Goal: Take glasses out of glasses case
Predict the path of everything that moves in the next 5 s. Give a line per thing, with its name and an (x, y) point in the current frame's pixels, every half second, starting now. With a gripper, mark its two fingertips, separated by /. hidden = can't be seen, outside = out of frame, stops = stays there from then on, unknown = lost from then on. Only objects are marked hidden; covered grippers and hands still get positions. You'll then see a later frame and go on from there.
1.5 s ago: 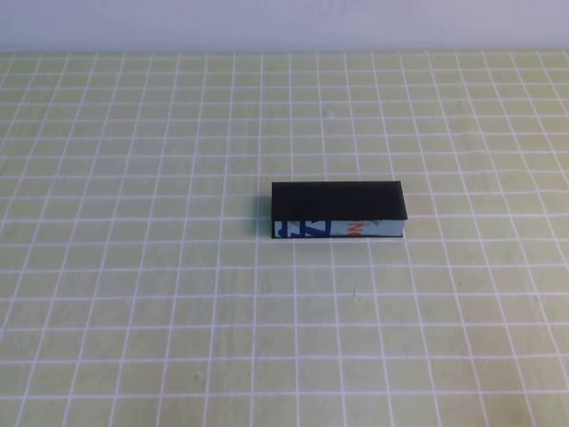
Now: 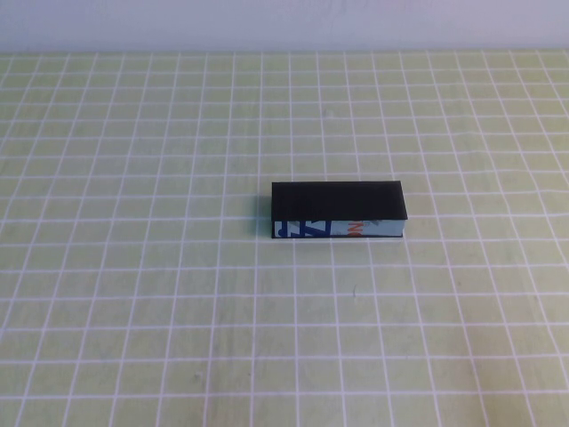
robot's left gripper: outside outside (97, 284)/(97, 284) (219, 154)/(220, 154) (315, 139)/(315, 139) (315, 154)/(315, 154) (320, 170)/(320, 170) (333, 182)/(333, 182) (341, 185)/(342, 185) stops
robot's right gripper: outside outside outside (469, 277)/(469, 277) (381, 265)/(381, 265) (348, 237)/(354, 226) (353, 228)/(362, 205) (344, 229)/(353, 202) (344, 244)/(352, 218) (344, 238)/(352, 211) (342, 233)/(348, 206)

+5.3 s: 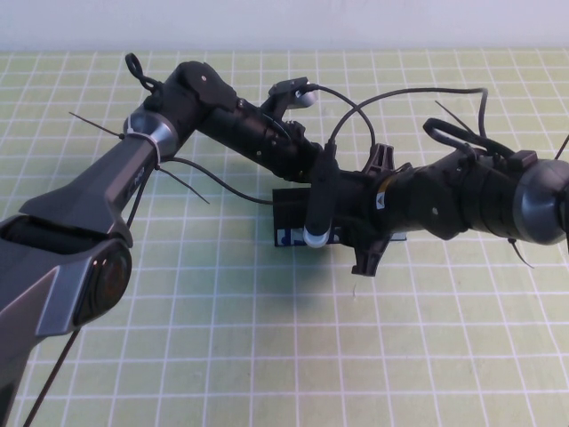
black glasses case with blue patterned sides: (340, 215) (339, 210) (338, 207) (338, 204) (337, 203) (337, 205) (336, 206) (334, 207) (331, 208) (334, 210) (339, 214)
black-framed glasses: hidden hidden hidden hidden hidden hidden hidden hidden (333, 216) (336, 221) (340, 229)
robot's left gripper: (341, 185)/(342, 185) (342, 183)/(342, 183) (341, 178)/(341, 178) (334, 171)/(334, 171) (227, 44)/(227, 44) (274, 207)/(274, 207) (284, 210)/(284, 210) (287, 192)/(287, 192) (290, 191)/(290, 191) (290, 206)/(290, 206) (296, 225)/(297, 225)
robot's right gripper: (339, 230)/(344, 203) (342, 227)/(347, 203) (343, 215)/(344, 207) (342, 207)/(343, 203) (339, 201)/(340, 198) (339, 199)/(340, 196) (338, 192)/(338, 190) (336, 190)/(336, 188) (334, 185)/(335, 184) (332, 175)/(334, 173) (350, 151)/(364, 138)

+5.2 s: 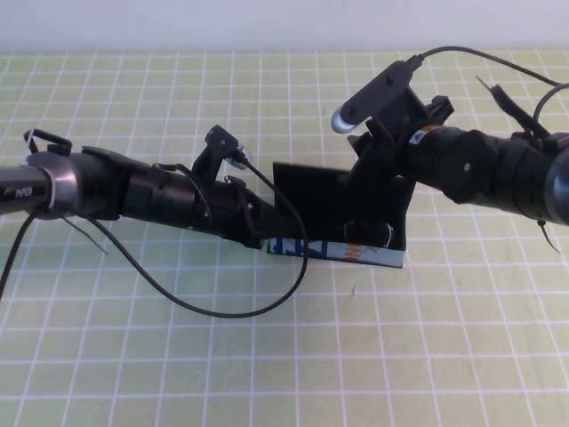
black glasses case with blue patterned sides: (340, 215) (340, 234) (340, 234) (340, 234) (340, 227) (340, 210) (333, 202) (333, 205) stops
robot's right gripper: (352, 141)/(367, 129) (359, 161)/(374, 151) (342, 188)/(342, 188) (370, 257)/(370, 257) (359, 206)/(359, 205) (353, 196)/(353, 196) (335, 185)/(335, 185) (349, 168)/(349, 168) (359, 184)/(359, 184) (349, 168)/(349, 167) (337, 222)/(341, 213)

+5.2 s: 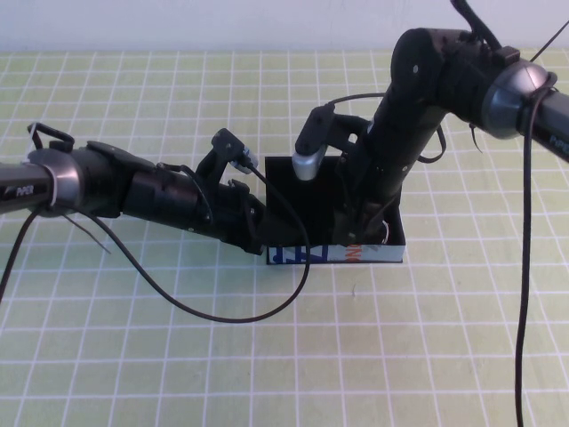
black glasses case with blue patterned sides: (334, 210) (334, 210) (334, 208) (334, 206) (335, 203) (337, 201) (342, 204) (347, 208) stops
black-framed glasses: (339, 232) (339, 232) (339, 229) (339, 227) (339, 220) (341, 215) (347, 211) (353, 208) (358, 143) (478, 183) (483, 245)
robot's left gripper: (299, 237)/(299, 237) (299, 236)/(299, 236) (299, 187)/(299, 187) (298, 185)/(298, 185) (300, 186)/(300, 186) (301, 187)/(301, 187) (303, 189)/(303, 189) (292, 181)/(292, 181) (271, 167)/(271, 167) (262, 156)/(262, 156) (261, 153)/(261, 153)
robot's right gripper: (337, 238)/(344, 220) (334, 227)/(340, 206) (333, 229)/(338, 209) (333, 230)/(337, 209) (336, 230)/(340, 208) (336, 227)/(339, 212) (334, 223)/(335, 220) (343, 220)/(343, 218) (342, 144)/(343, 142) (490, 164)/(493, 163) (473, 235)/(475, 236)

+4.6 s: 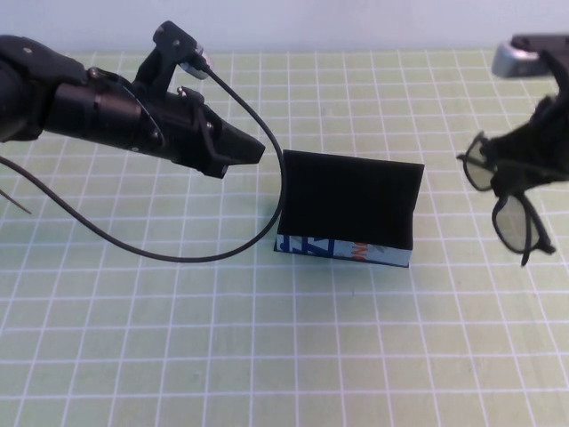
black-framed glasses: (507, 197) (477, 257) (468, 259) stops
robot's left gripper: (261, 154)/(261, 154) (261, 154)/(262, 154) (262, 154)/(262, 154) (236, 109)/(236, 109) (96, 150)/(97, 150) outside (18, 355)/(18, 355) stops
robot's right gripper: (499, 186)/(501, 186) (469, 242)/(471, 242) (455, 238)/(478, 240) (522, 239)/(523, 239) outside outside outside outside outside outside outside

